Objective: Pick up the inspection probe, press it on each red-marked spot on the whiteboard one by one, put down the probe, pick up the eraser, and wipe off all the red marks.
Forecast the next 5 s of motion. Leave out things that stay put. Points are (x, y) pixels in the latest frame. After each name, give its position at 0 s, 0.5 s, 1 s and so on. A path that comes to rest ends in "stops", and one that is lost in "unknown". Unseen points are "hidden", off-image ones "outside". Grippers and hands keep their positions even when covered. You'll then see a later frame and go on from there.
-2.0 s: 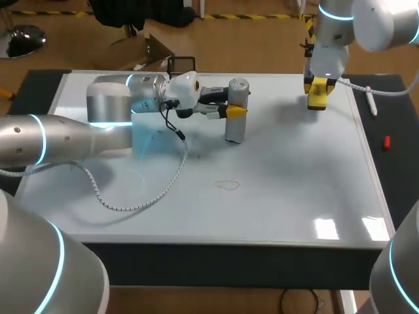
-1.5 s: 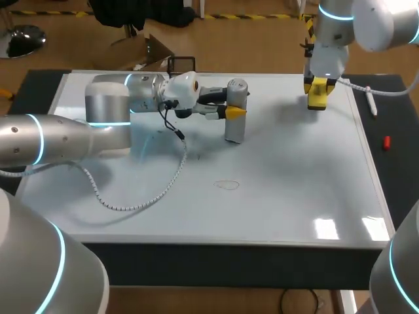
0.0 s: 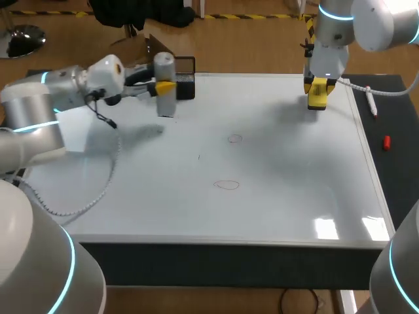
gray cylindrical inspection probe: (166, 84) (132, 82) (119, 82) stops
yellow whiteboard eraser: (318, 93) (318, 93) (318, 93) (316, 94) (295, 103) (266, 126) (253, 139) (241, 141) (230, 139) (233, 142) (242, 141)
robot's left gripper: (170, 73) (134, 68) (122, 69) stops
robot's right gripper: (318, 91) (318, 91) (318, 91) (317, 91) (295, 99) (265, 120) (250, 132) (237, 136) (227, 134) (229, 137) (239, 138)

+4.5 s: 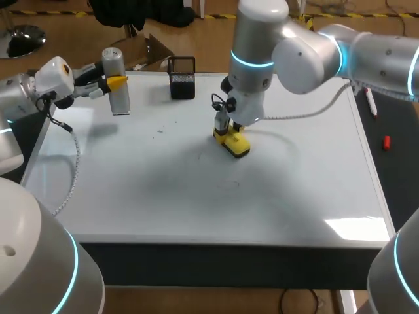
yellow whiteboard eraser: (233, 142) (242, 141) (251, 140) (251, 138) (236, 135) (228, 137) (235, 136) (246, 136) (253, 137) (244, 143) (236, 149)
robot's right gripper: (229, 137) (239, 138) (252, 137) (247, 130) (232, 130) (224, 133) (231, 133) (245, 132) (252, 132) (241, 139) (232, 145)

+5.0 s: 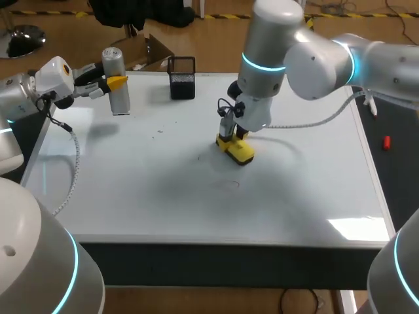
gray cylindrical inspection probe: (117, 81) (117, 81) (117, 81) (117, 81) (117, 81) (117, 81) (117, 81) (117, 81) (117, 81) (118, 82) (133, 89)
yellow whiteboard eraser: (236, 149) (234, 138) (241, 135) (249, 133) (257, 130) (273, 118) (297, 103) (307, 97) (313, 96) (316, 96) (316, 97)
robot's left gripper: (119, 68) (119, 68) (119, 68) (119, 68) (119, 68) (119, 68) (119, 68) (119, 68) (119, 68) (119, 68) (134, 74)
robot's right gripper: (232, 145) (231, 135) (240, 130) (248, 129) (255, 126) (269, 114) (294, 98) (307, 94) (311, 93) (315, 93) (315, 93)

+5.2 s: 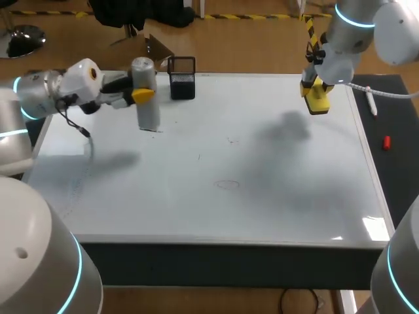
gray cylindrical inspection probe: (146, 94) (180, 116) (211, 136) (220, 152) (221, 159) (220, 159) (217, 155) (207, 137) (197, 119) (181, 103) (156, 91)
robot's left gripper: (150, 80) (185, 103) (217, 124) (227, 141) (228, 149) (227, 152) (225, 153) (225, 143) (212, 118) (182, 91) (147, 71)

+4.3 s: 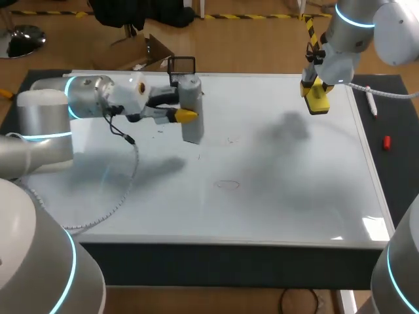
gray cylindrical inspection probe: (191, 109) (166, 96) (141, 83) (116, 70) stops
yellow whiteboard eraser: (316, 97) (316, 97) (316, 97) (316, 97) (311, 102) (305, 108) (275, 132) (237, 159) (223, 172) (216, 182) (220, 184)
robot's left gripper: (195, 101) (160, 78) (131, 65) (117, 62) stops
robot's right gripper: (315, 93) (315, 93) (315, 93) (315, 93) (315, 93) (306, 102) (271, 126) (232, 154) (210, 166) (209, 176) (216, 180)

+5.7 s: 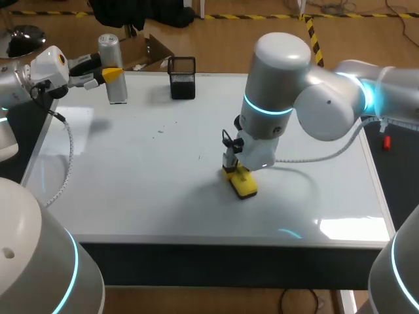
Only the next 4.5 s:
yellow whiteboard eraser: (241, 181) (232, 181) (224, 182) (215, 183) (217, 186) (235, 184) (246, 183) (252, 174) (274, 155) (289, 143)
robot's right gripper: (238, 176) (247, 174) (231, 168) (211, 176) (213, 180) (234, 178) (246, 177) (248, 168) (272, 152) (294, 127)

